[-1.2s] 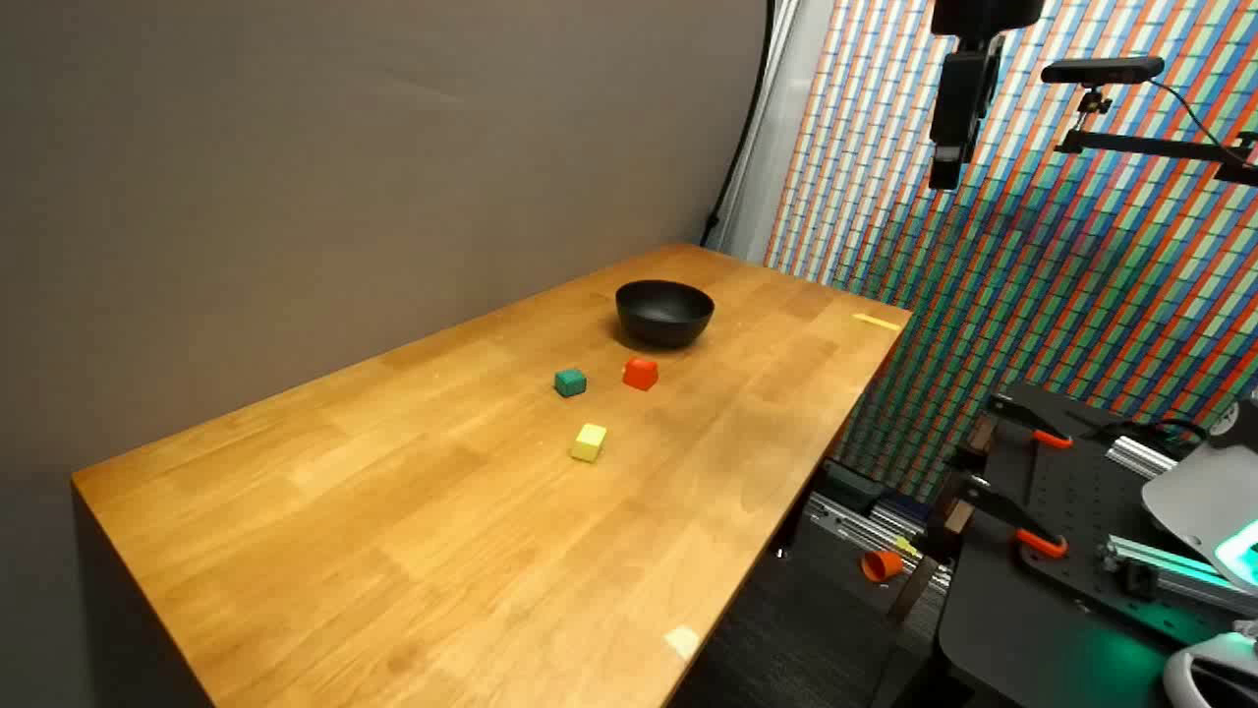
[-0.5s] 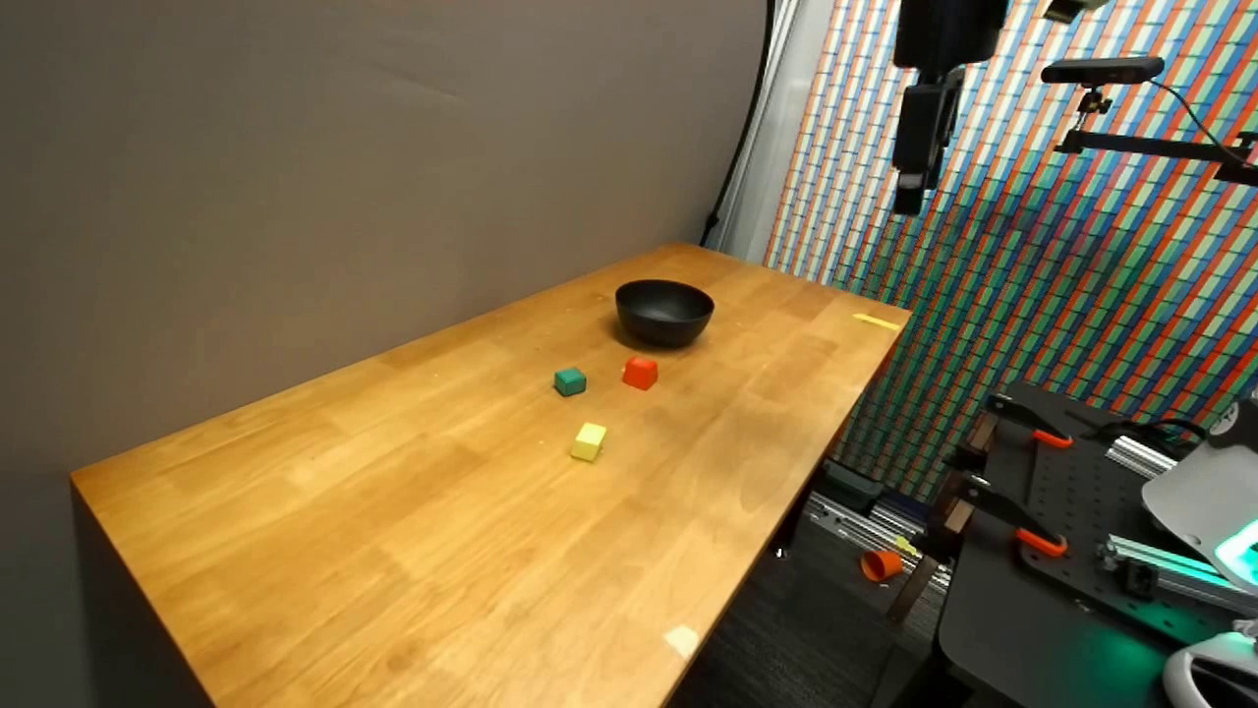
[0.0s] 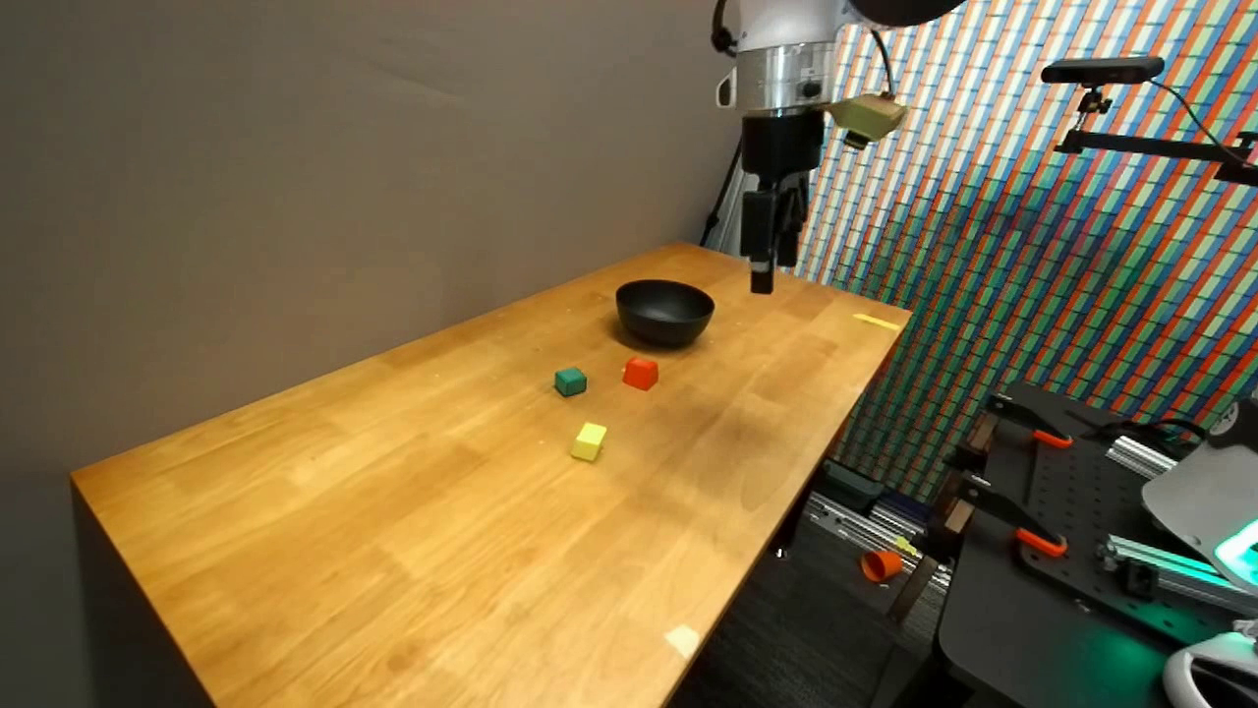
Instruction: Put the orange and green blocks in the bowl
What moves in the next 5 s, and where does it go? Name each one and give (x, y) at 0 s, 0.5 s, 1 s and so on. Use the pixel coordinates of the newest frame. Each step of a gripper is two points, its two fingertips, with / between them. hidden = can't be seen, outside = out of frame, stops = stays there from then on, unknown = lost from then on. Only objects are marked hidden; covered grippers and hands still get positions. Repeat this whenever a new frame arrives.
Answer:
orange block: (641, 372) (641, 372) (641, 372) (641, 372) (641, 372) (646, 362) (657, 342) (669, 322) (655, 306) stops
gripper: (786, 264)/(764, 290) (731, 281)/(705, 304) (691, 316)/(664, 337) (667, 349)/(640, 370) (649, 364)/(629, 378) (648, 364)/(635, 372) (659, 298)/(644, 307) (693, 253)/(678, 265) (682, 268)/(649, 290) (610, 302)/(571, 314) (594, 352)/(555, 368)

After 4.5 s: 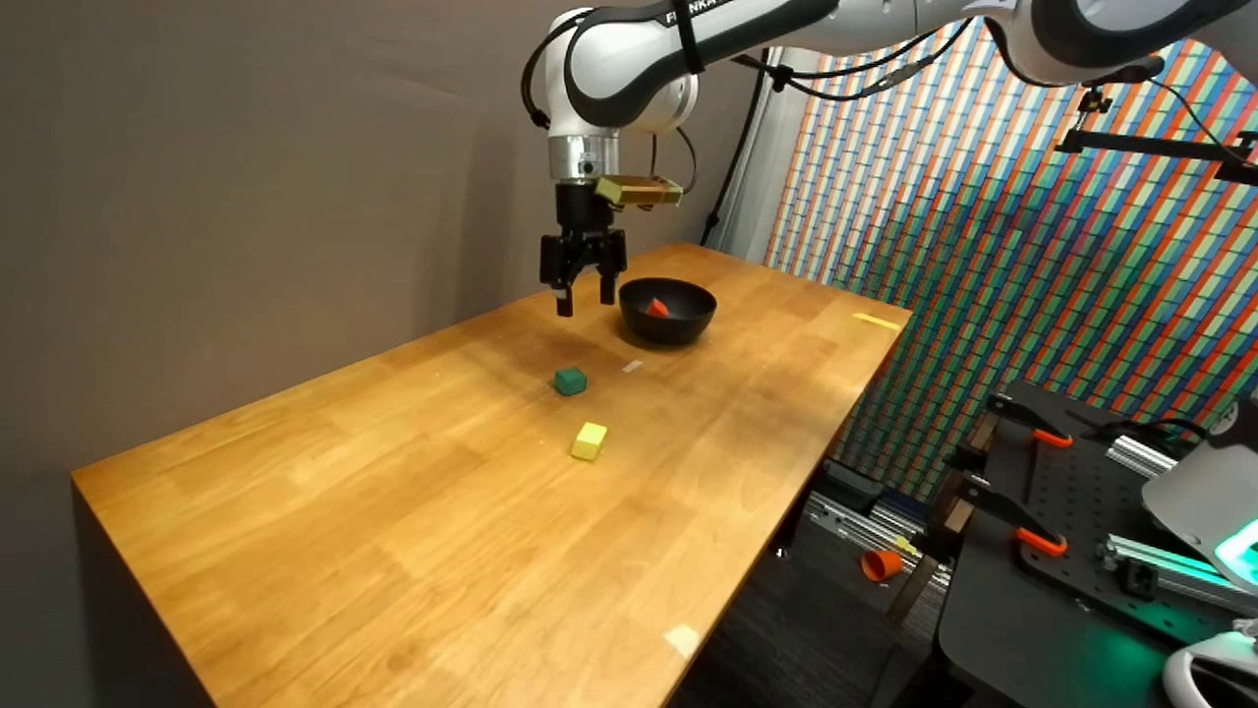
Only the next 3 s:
green block: (570, 382) (570, 382) (576, 355) (582, 326) (595, 296) (647, 258) hidden
gripper: (607, 304)/(568, 316) (594, 355)/(555, 372) (587, 379)/(560, 393) (588, 363)/(573, 375) (607, 282)/(591, 296) (664, 256)/(648, 269) (698, 253)/(665, 278)

